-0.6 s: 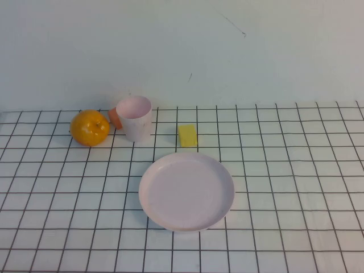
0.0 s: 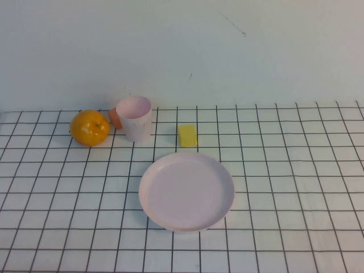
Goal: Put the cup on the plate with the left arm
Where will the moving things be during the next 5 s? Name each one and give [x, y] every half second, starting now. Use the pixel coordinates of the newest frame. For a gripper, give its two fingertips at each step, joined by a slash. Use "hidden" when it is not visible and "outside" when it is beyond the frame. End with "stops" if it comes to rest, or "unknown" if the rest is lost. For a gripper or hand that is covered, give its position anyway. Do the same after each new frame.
pink cup: [135, 118] [135, 118] [135, 118] [135, 118] [135, 118] [135, 118] [135, 118] [135, 118] [135, 117] [137, 106] [168, 125]
robot's left gripper: outside outside outside outside outside outside [40, 128]/[40, 128] [78, 80]/[101, 78] [113, 108]/[132, 110] [123, 100]/[124, 100] [148, 96]/[149, 96]

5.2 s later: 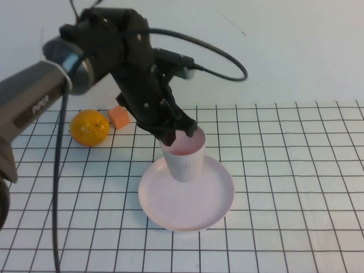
pink cup: [184, 154] [185, 170] [186, 179] stops
robot's left gripper: [167, 138]/[168, 139] [175, 158]/[175, 158] [173, 168]/[175, 169] [174, 144]/[192, 153] [137, 88]/[154, 98] [129, 79]/[134, 82] [142, 28]/[142, 28] outside [2, 106]/[3, 106] outside outside

